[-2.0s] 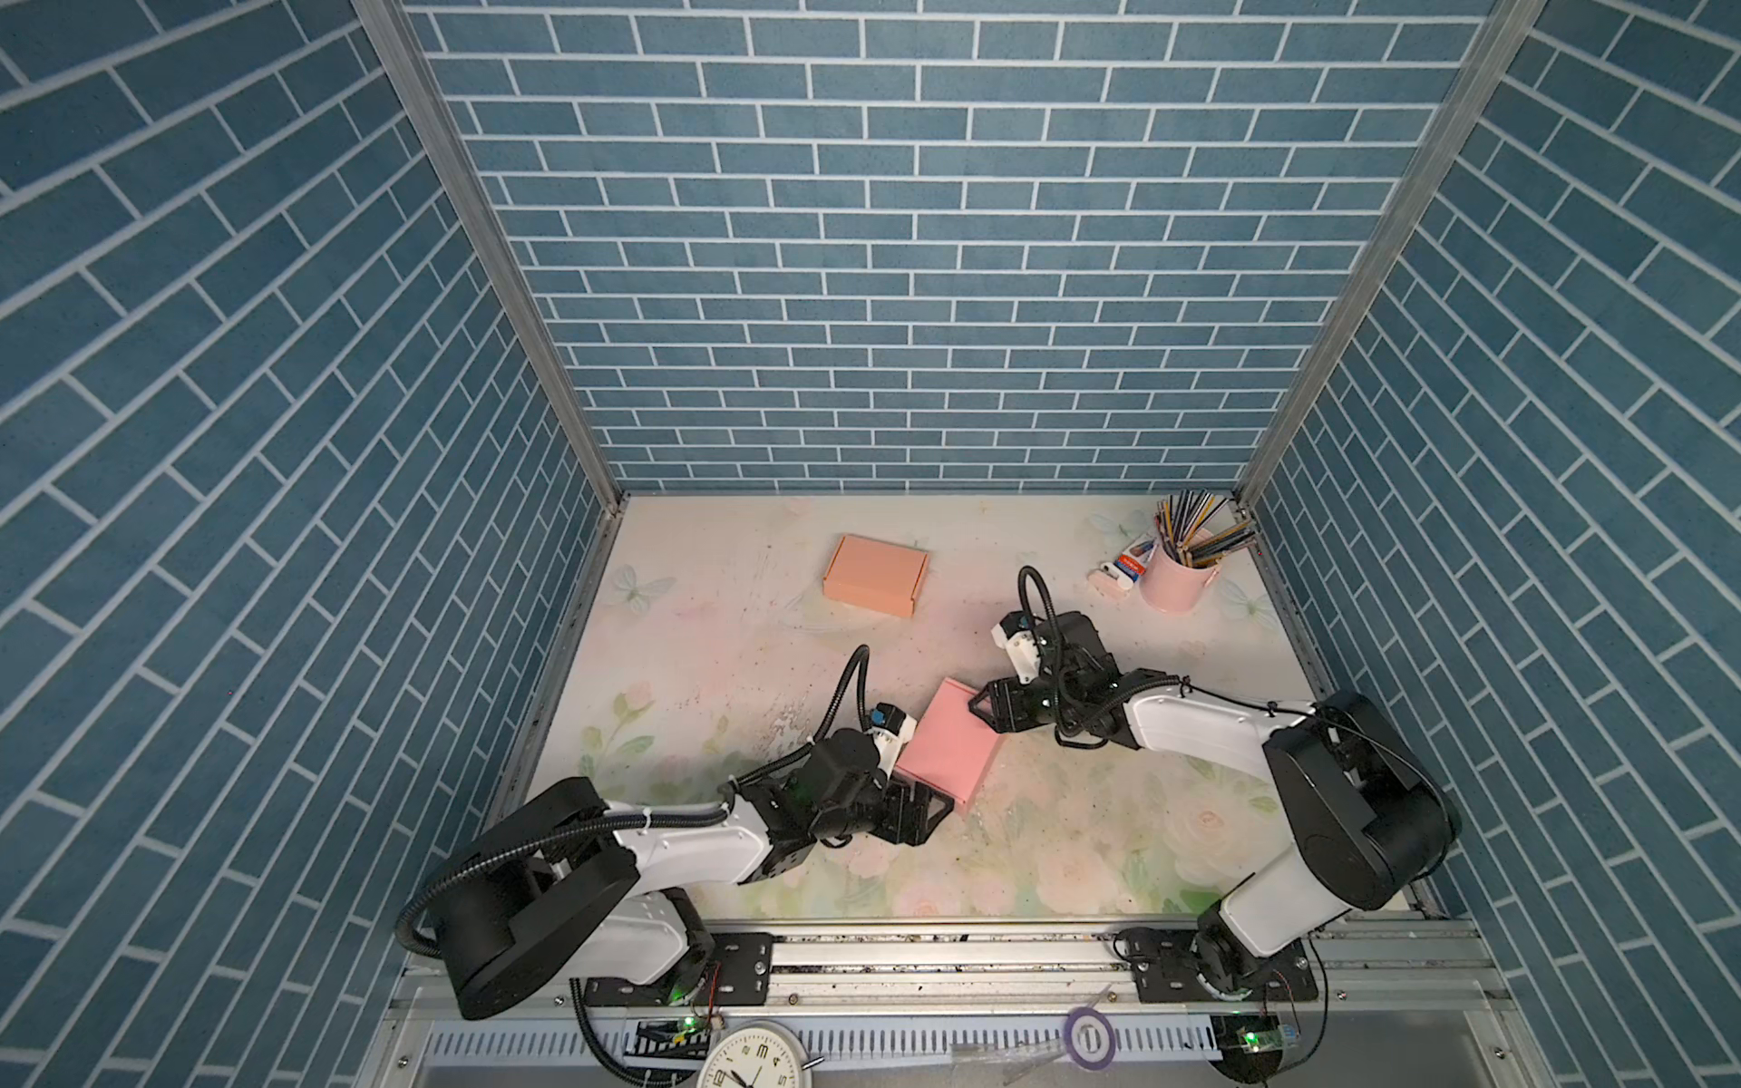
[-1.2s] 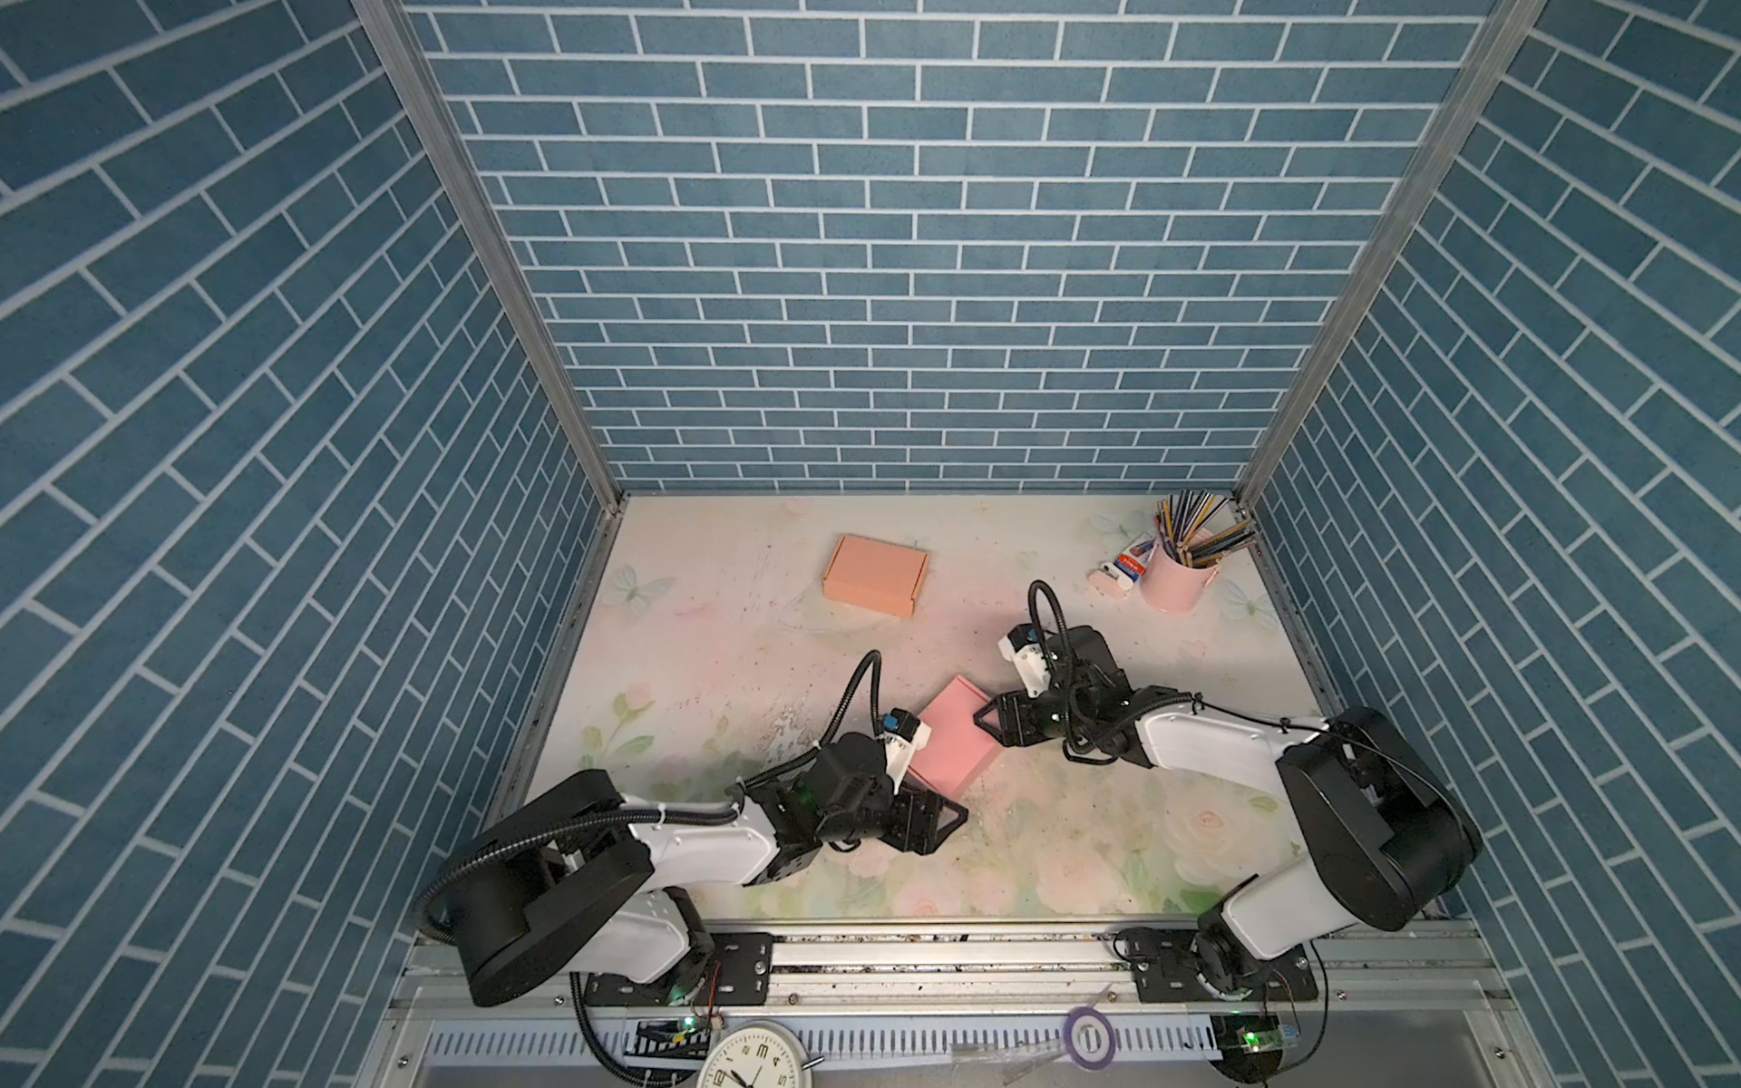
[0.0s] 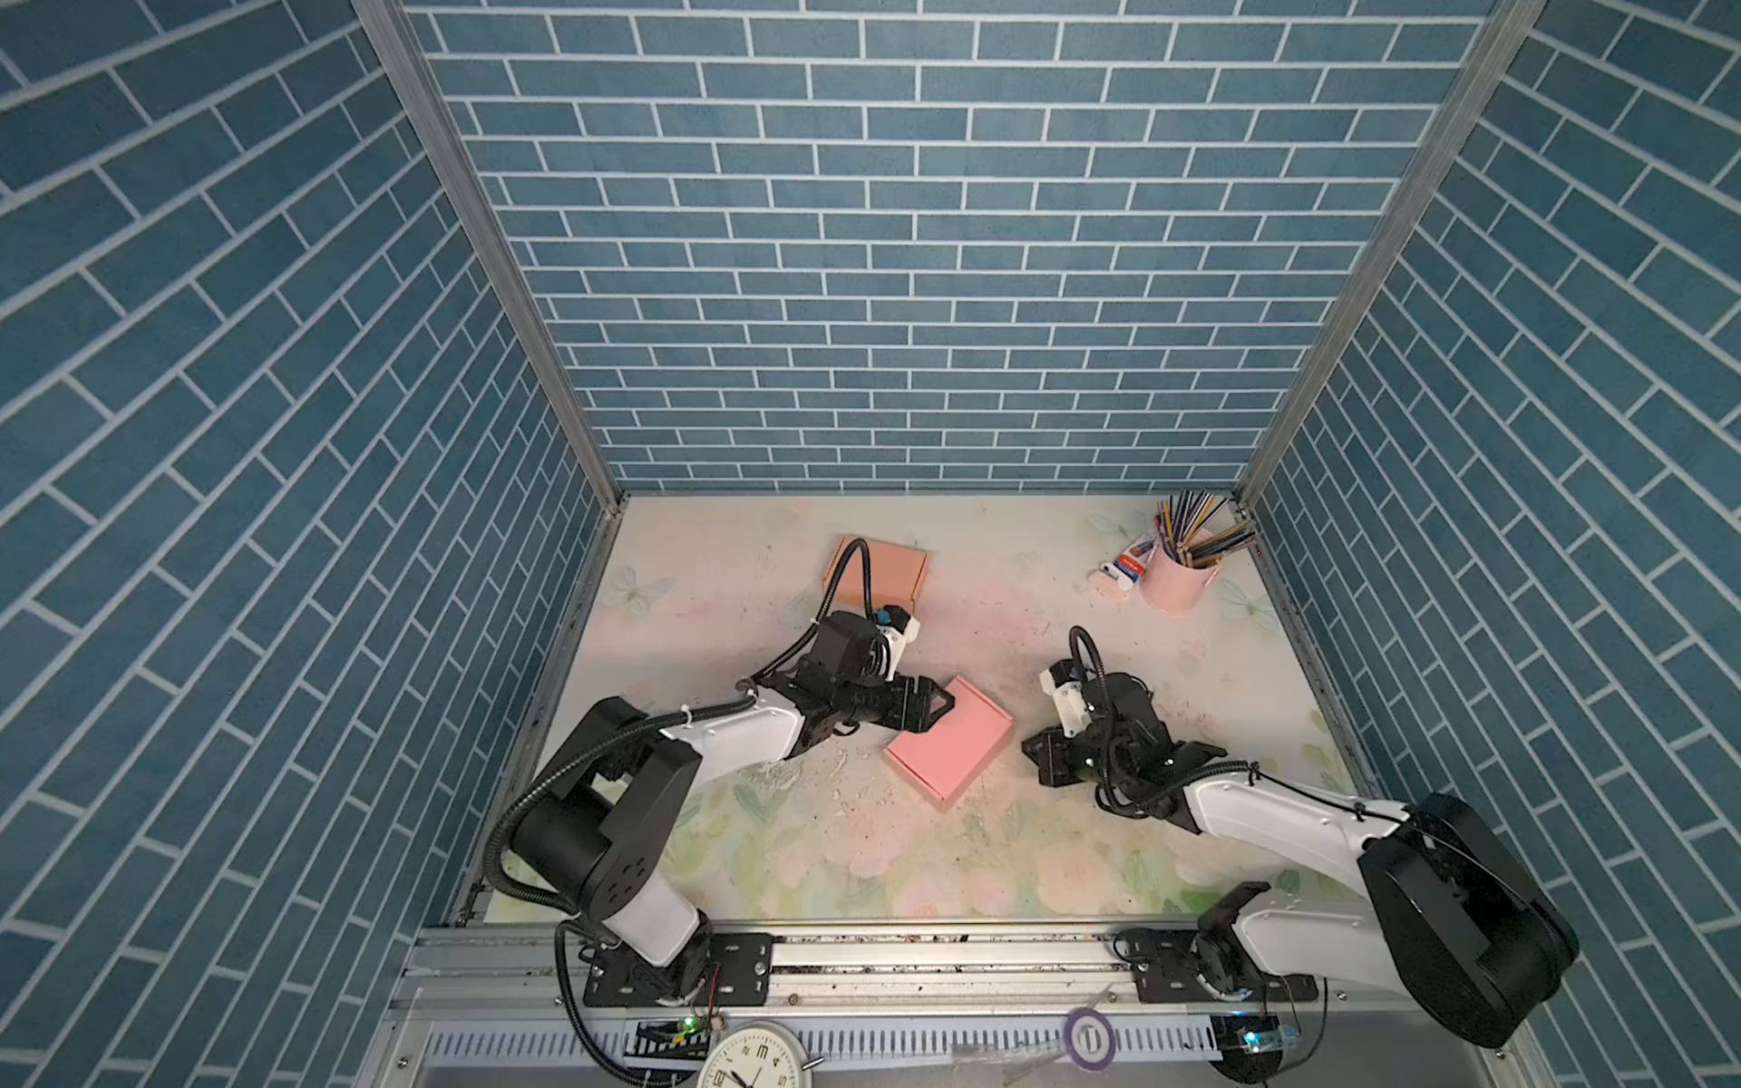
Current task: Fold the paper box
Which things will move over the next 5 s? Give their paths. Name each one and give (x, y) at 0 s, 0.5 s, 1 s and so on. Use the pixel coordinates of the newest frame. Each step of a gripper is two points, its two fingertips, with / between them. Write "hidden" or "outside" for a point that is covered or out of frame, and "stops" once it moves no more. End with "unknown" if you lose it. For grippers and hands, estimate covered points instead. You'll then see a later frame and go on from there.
pink paper box: (949, 740) (958, 743) (974, 743) (975, 743) (976, 743) (975, 743) (973, 743) (971, 744) (977, 745) stops
robot's left gripper: (913, 692)/(952, 701) (932, 713)/(968, 723) (943, 723)/(978, 733) (929, 734)/(965, 744) (925, 761)/(963, 774) (939, 777)/(975, 791) (931, 786)/(967, 799) (913, 747)/(950, 759) (940, 743)/(975, 753) stops
robot's right gripper: (1022, 747)/(1025, 747) (1015, 748)/(1016, 748) (1015, 744)/(1015, 744) (1027, 755)/(1029, 755) (1018, 789)/(1021, 788) (1016, 800)/(1018, 800) (1008, 800)/(1010, 800) (1029, 783)/(1033, 782) (1023, 767)/(1025, 767) (1022, 766)/(1025, 766) (1049, 754)/(1053, 754)

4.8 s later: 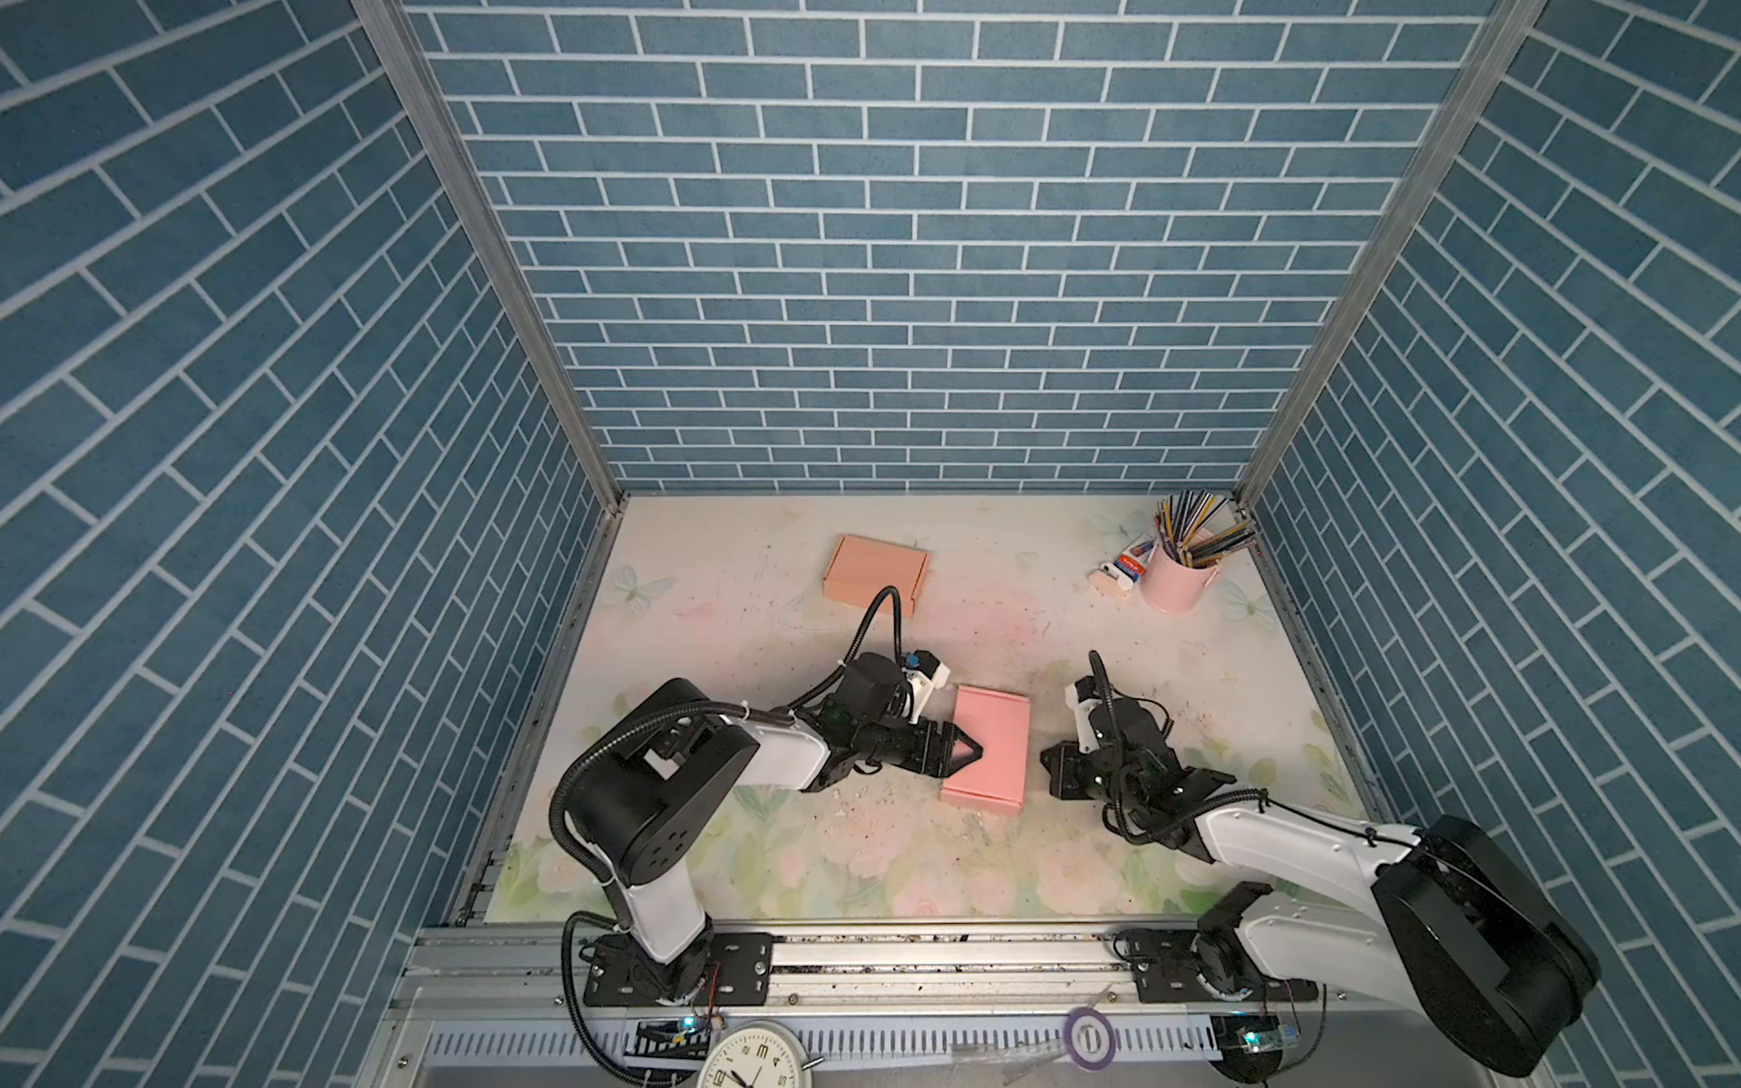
robot's left gripper: (946, 743)/(980, 752) (959, 714)/(992, 724) (958, 716)/(991, 726) (925, 749)/(967, 769) (946, 823)/(988, 863) (970, 834)/(1012, 872) (968, 816)/(1009, 849) (954, 789)/(995, 816) (940, 762)/(982, 785) (944, 754)/(987, 777) (944, 746)/(987, 768)
robot's right gripper: (1042, 757)/(1045, 757) (1043, 736)/(1046, 736) (1036, 729)/(1042, 729) (1027, 715)/(1054, 714) (997, 688)/(1030, 685) (983, 684)/(1013, 680) (981, 687)/(1010, 683) (991, 700)/(1020, 696) (1007, 716)/(1036, 712) (1014, 716)/(1045, 712) (1022, 721)/(1062, 718)

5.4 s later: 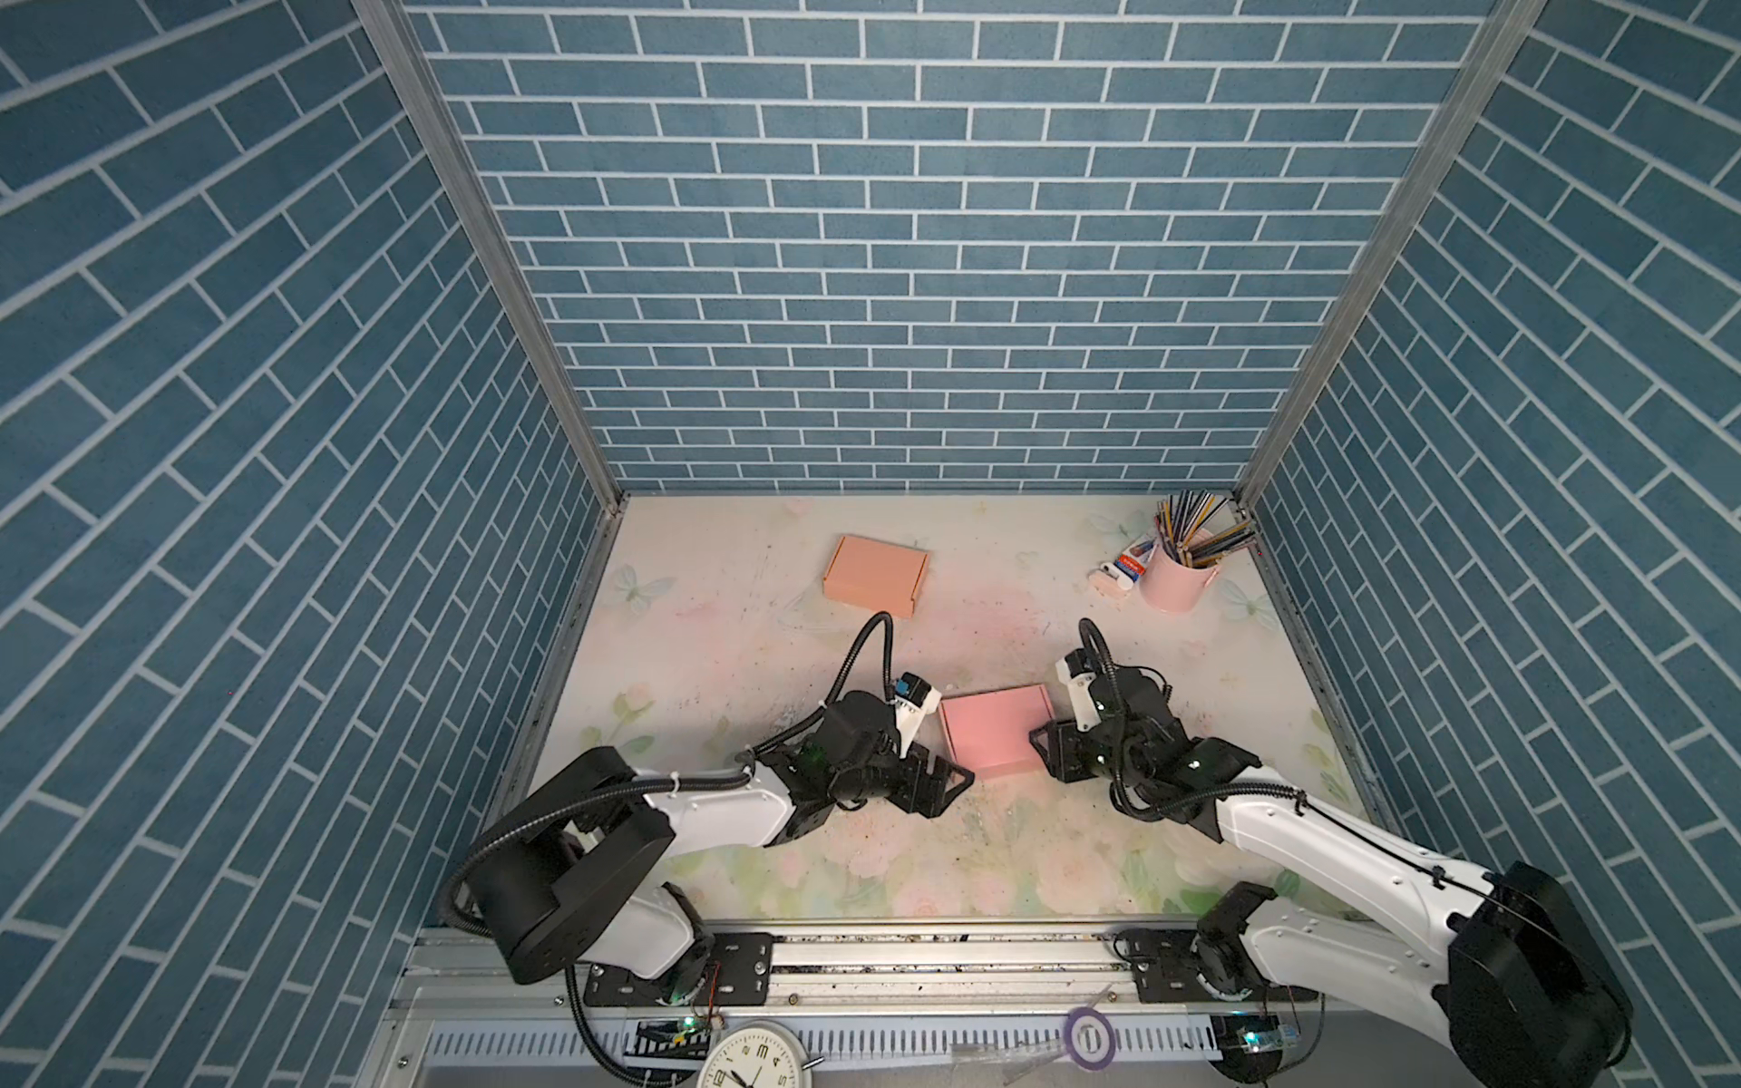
pink paper box: (998, 729) (996, 731) (997, 728) (999, 719) (1000, 700) (1001, 679) (1001, 659) (1006, 641) (1012, 627) (1017, 615) (1017, 607)
robot's left gripper: (930, 755)/(971, 778) (891, 746)/(934, 761) (881, 744)/(925, 756) (877, 740)/(920, 752) (871, 743)/(915, 755) (868, 739)/(912, 750) stops
robot's right gripper: (1031, 737)/(1058, 732) (996, 777)/(1011, 772) (981, 787)/(982, 787) (980, 764)/(980, 764) (997, 746)/(998, 746) (1003, 717)/(1004, 716) (991, 694)/(992, 694) (1008, 680)/(1008, 679) (1004, 662)/(1005, 662) (1021, 648)/(1022, 648) (1018, 639)/(1018, 638)

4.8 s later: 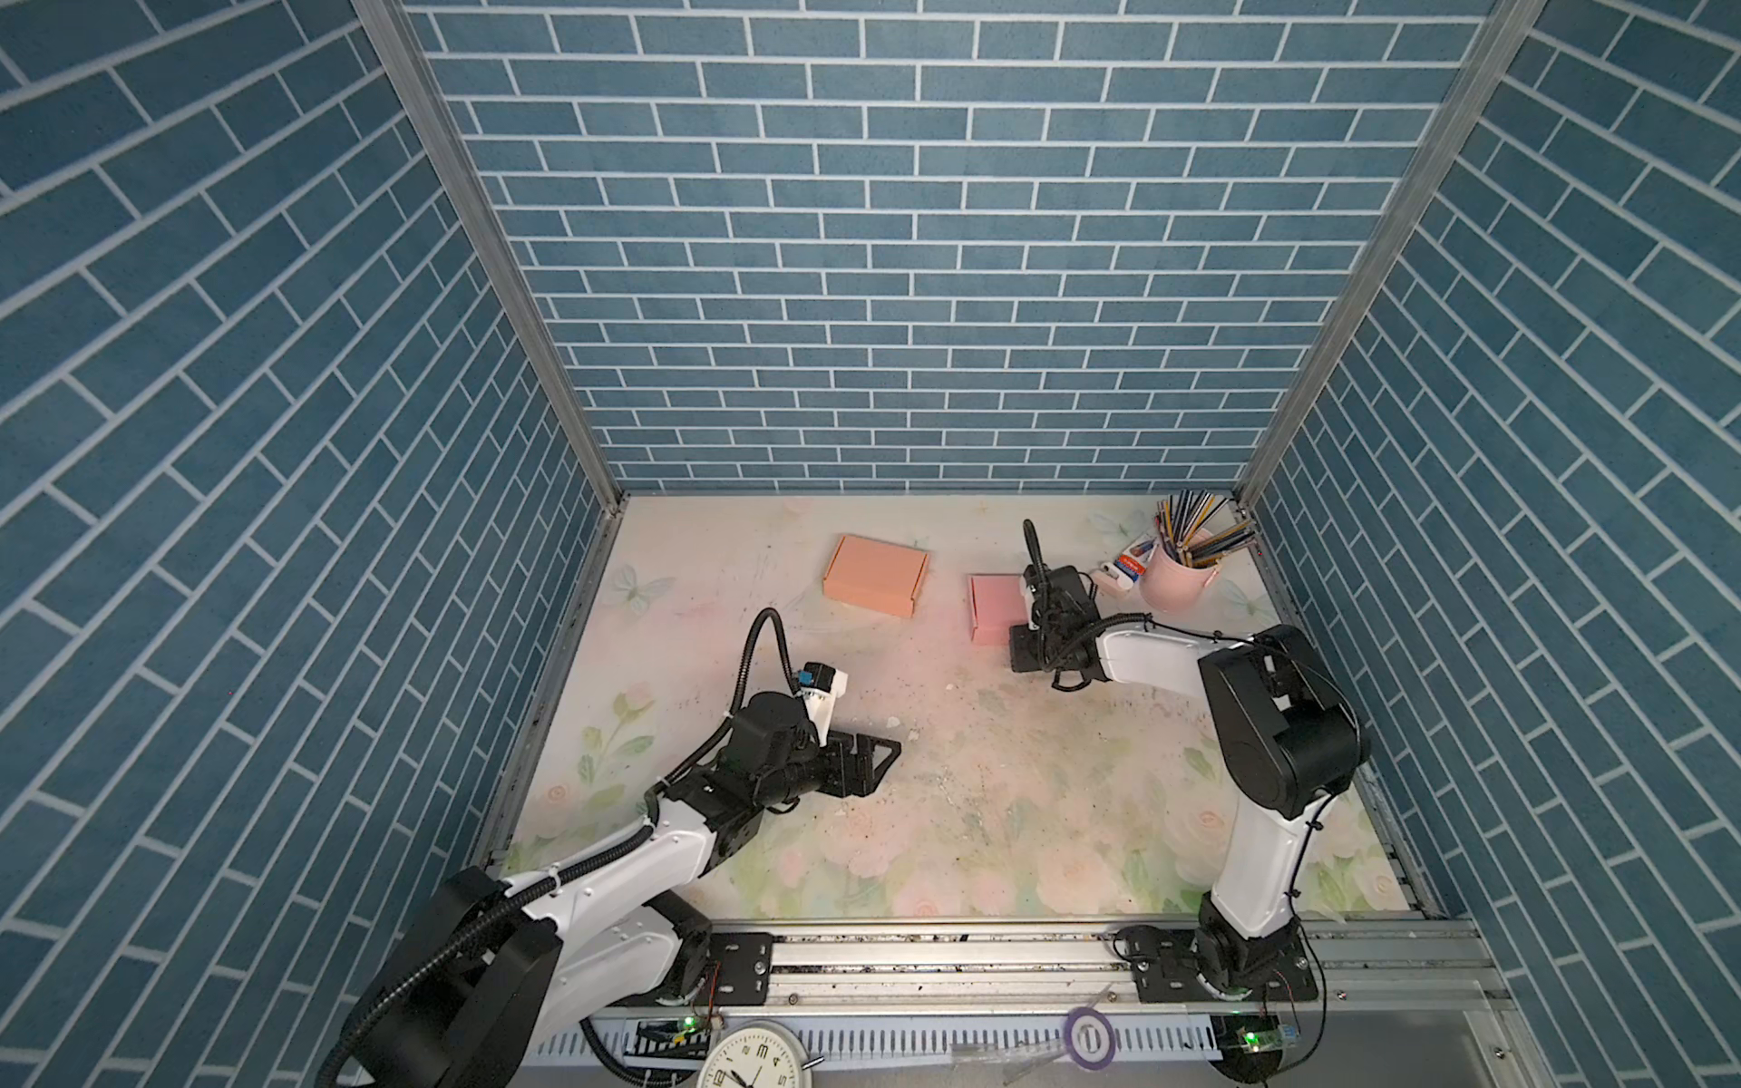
robot's left gripper: (855, 740)/(898, 749) (854, 740)/(898, 748) (854, 740)/(898, 748) (854, 741)/(898, 749) (855, 742)/(898, 750) (848, 735)/(893, 743) (803, 723)/(855, 722) (750, 689)/(810, 682) (706, 663)/(773, 654) (689, 672)/(756, 666) (663, 687)/(729, 676)
robot's right gripper: (1021, 646)/(1022, 646) (1019, 638)/(1020, 638) (1018, 633)/(1018, 633) (1011, 628)/(1012, 628) (1010, 626)/(1011, 626) (1015, 643)/(1025, 642) (1042, 662)/(1069, 659) (1090, 676)/(1140, 674) (1153, 667)/(1221, 679) (1164, 684)/(1238, 698) (1170, 700)/(1244, 715)

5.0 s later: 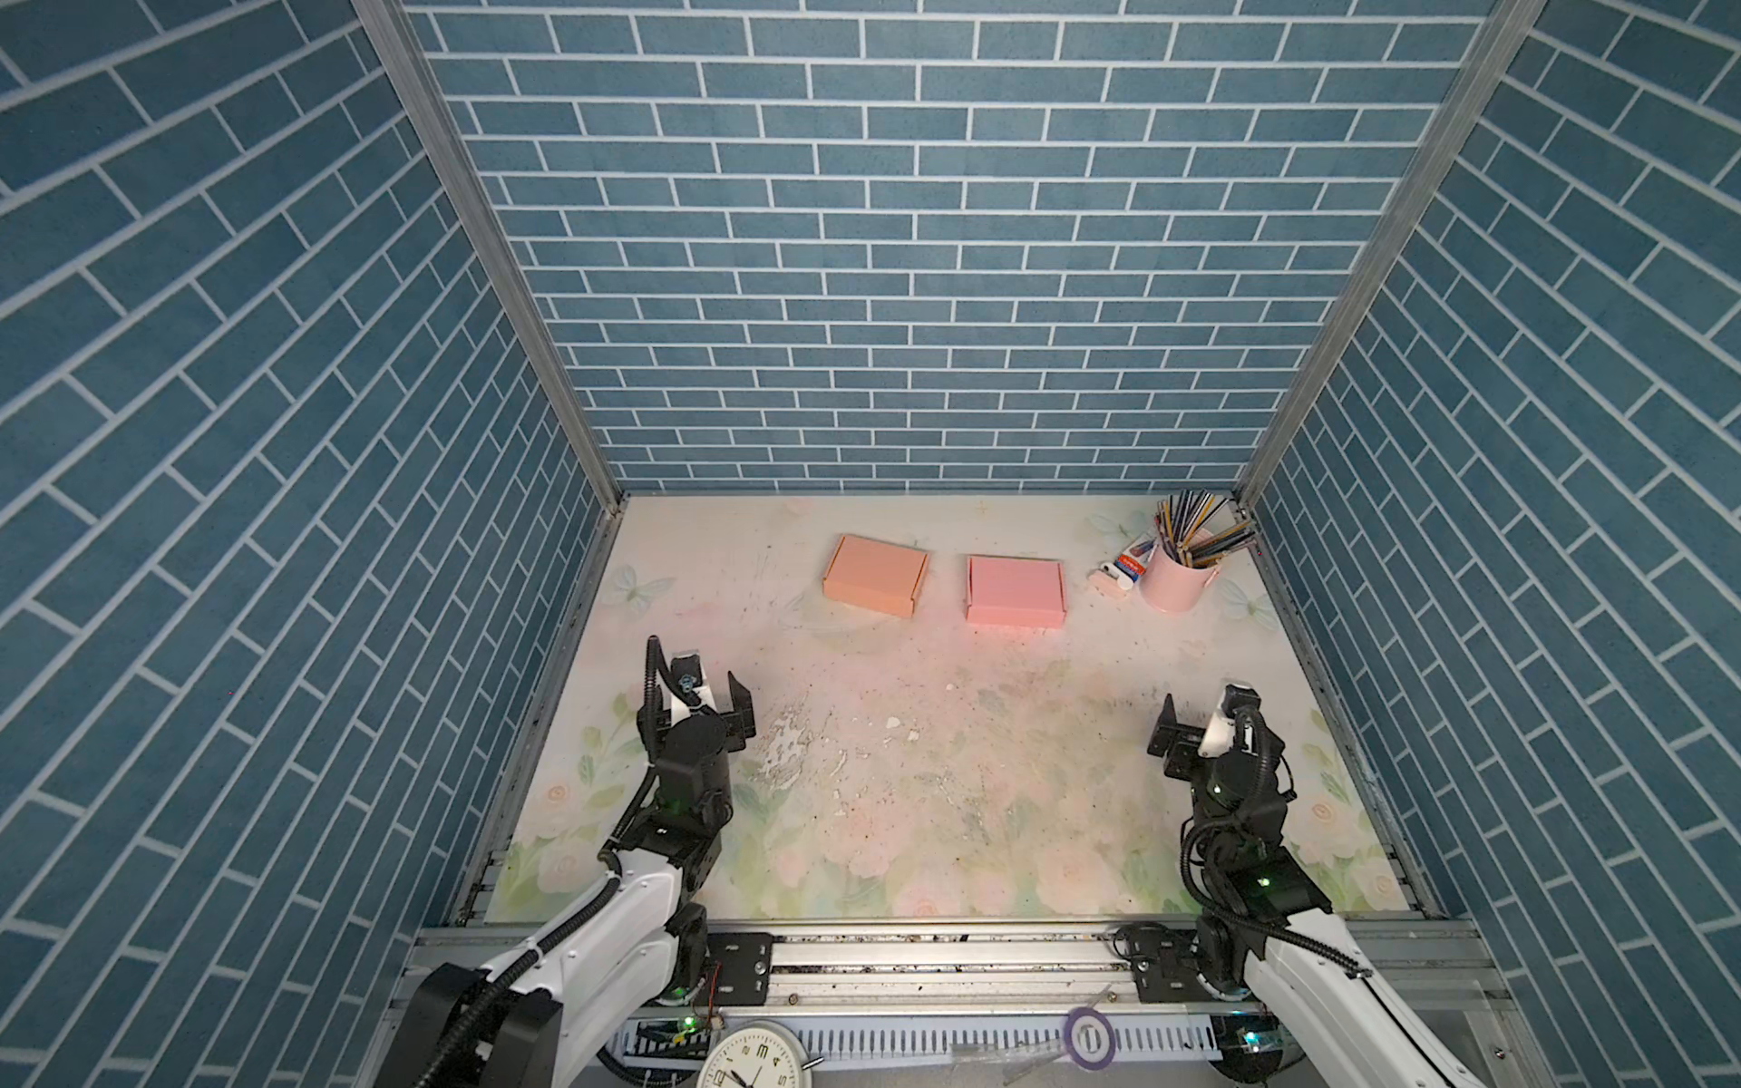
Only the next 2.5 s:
robot's left gripper: (663, 687)/(729, 676) (659, 676)/(721, 663) (662, 655)/(724, 643) stops
robot's right gripper: (1170, 700)/(1244, 715) (1186, 681)/(1258, 701) (1185, 667)/(1256, 685) (1178, 648)/(1248, 663) (1173, 638)/(1240, 652) (1171, 631)/(1239, 645)

